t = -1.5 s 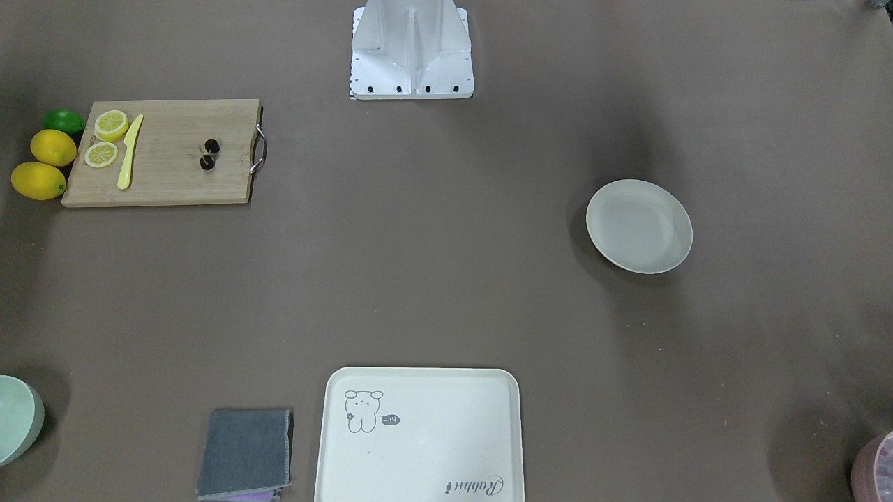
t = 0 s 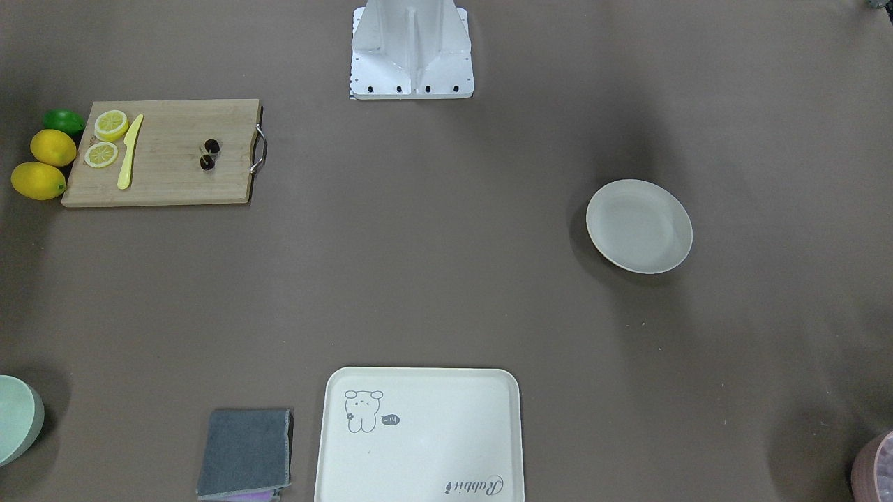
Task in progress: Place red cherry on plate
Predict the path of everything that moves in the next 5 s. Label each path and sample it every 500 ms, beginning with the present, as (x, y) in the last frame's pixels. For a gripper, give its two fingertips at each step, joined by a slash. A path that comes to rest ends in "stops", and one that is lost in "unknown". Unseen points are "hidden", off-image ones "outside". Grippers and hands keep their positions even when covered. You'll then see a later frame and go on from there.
round white plate: (639, 226) (639, 226) (639, 226) (638, 226) (637, 226) (636, 226) (623, 234) (606, 244) (588, 255) (501, 263) (444, 257)
robot's left gripper: outside outside outside (843, 232)/(797, 227) (734, 241)/(695, 235) (688, 240)/(652, 233) (679, 237)/(657, 233) (673, 234)/(672, 234) (656, 243)/(655, 243) (553, 263)/(552, 263) (474, 239)/(472, 239)

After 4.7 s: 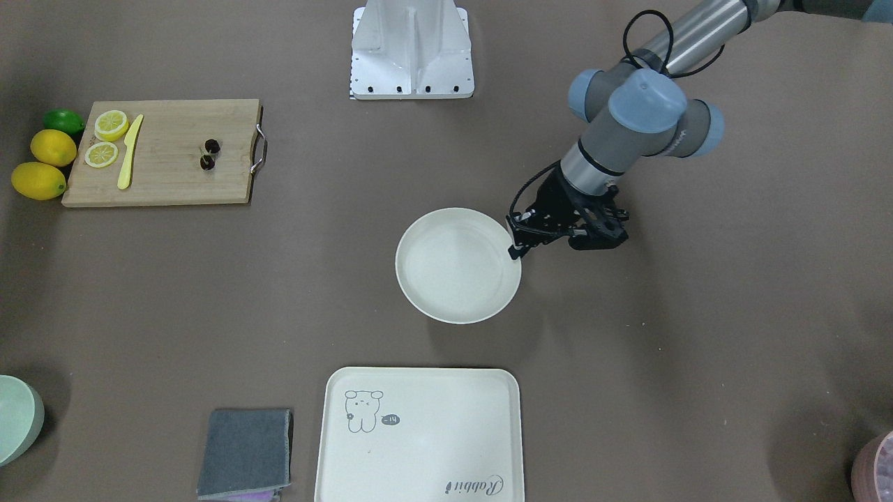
round white plate: (458, 265) (436, 253) (414, 240) (403, 234) stops
pair of dark red cherries: (209, 153) (209, 153) (209, 153) (209, 153) (209, 153) (209, 153) (209, 153) (209, 153) (209, 157) (223, 159) (285, 179)
robot's left gripper: (516, 256)/(514, 256) (460, 229)/(459, 229) (462, 223)/(455, 223) (526, 250)/(479, 249) (613, 292)/(558, 285) (643, 300)/(587, 292) (642, 300)/(585, 291) (639, 299)/(582, 290) (639, 299)/(582, 290) (644, 300)/(587, 292) (680, 310)/(621, 304)
robot's right gripper: outside outside outside (21, 170)/outside (154, 176)/(102, 178) (216, 169)/(170, 167) (230, 161)/(185, 159) (232, 156)/(196, 155) (212, 160)/(211, 160) (221, 160)/(220, 160) (309, 189)/(308, 189)

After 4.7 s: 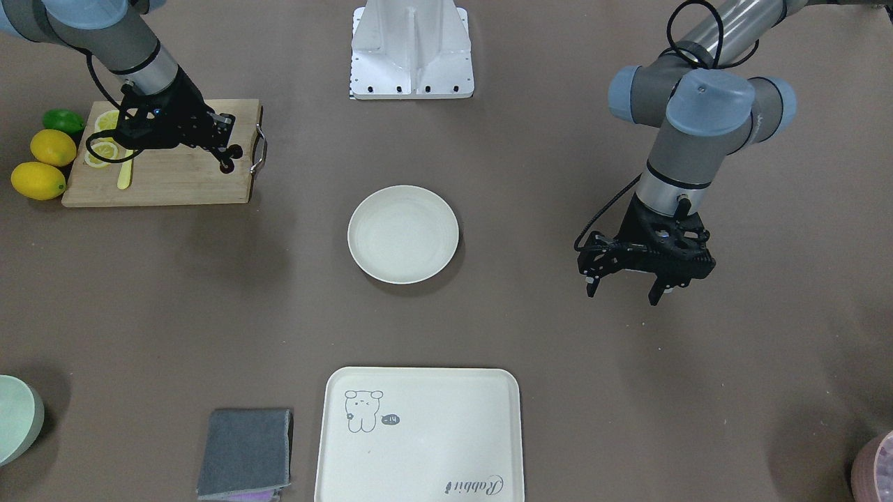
pair of dark red cherries: (230, 159) (319, 191) (381, 224) (395, 239) stops
robot's left gripper: (655, 304)/(598, 296) (695, 313)/(635, 305) (720, 321)/(658, 313) (724, 324)/(662, 317) (742, 313)/(682, 305) (871, 287)/(808, 276) outside outside outside stops
robot's right gripper: (250, 169)/(249, 169) (340, 203)/(339, 203) (392, 233)/(390, 233) (416, 240)/(394, 240) (408, 221)/(355, 220) (251, 221)/(190, 222) (42, 243)/outside outside outside outside outside

